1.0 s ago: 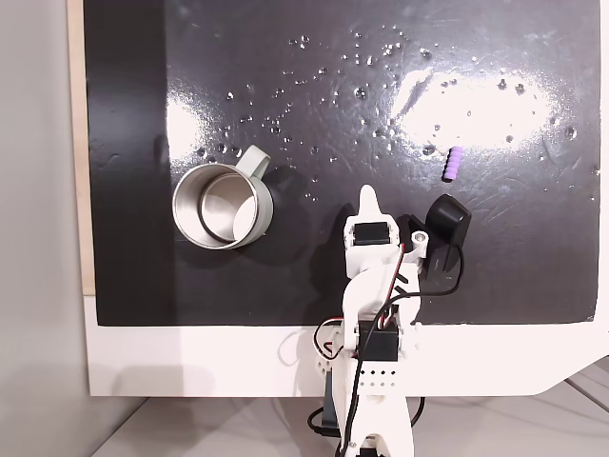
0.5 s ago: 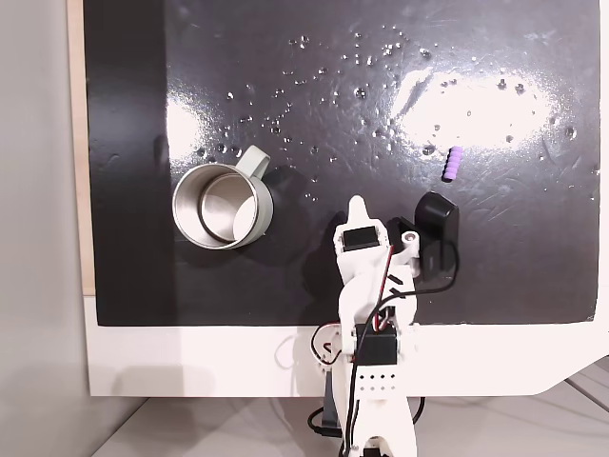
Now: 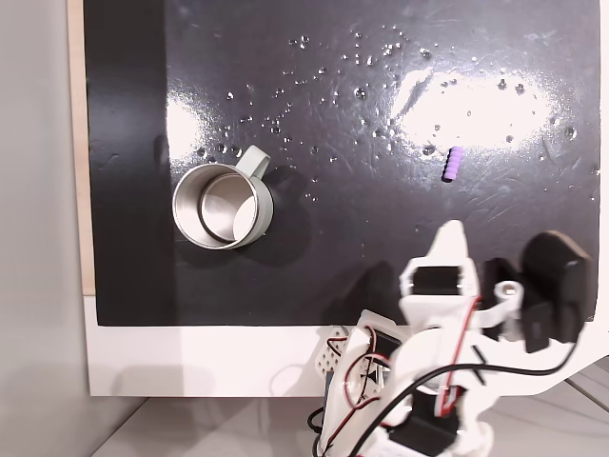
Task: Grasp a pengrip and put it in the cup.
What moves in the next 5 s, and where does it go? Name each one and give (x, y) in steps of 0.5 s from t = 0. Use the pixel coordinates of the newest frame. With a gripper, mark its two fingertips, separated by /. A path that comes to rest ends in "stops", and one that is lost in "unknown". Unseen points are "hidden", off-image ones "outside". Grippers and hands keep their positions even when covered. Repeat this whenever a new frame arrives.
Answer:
purple pen grip: (453, 164) (453, 164) (453, 164) (453, 164) (453, 164) (453, 164) (439, 162) (421, 160) (389, 164) (301, 189) (230, 208)
gripper: (453, 231)/(453, 231) (528, 200)/(528, 199) (530, 177)/(530, 177) (505, 148)/(478, 127) (496, 134)/(460, 115) (469, 167)/(438, 152) (464, 173)/(462, 172) (455, 157)/(455, 156) (385, 170)/(385, 169) (279, 194)/(278, 194) (218, 213)/(217, 212)

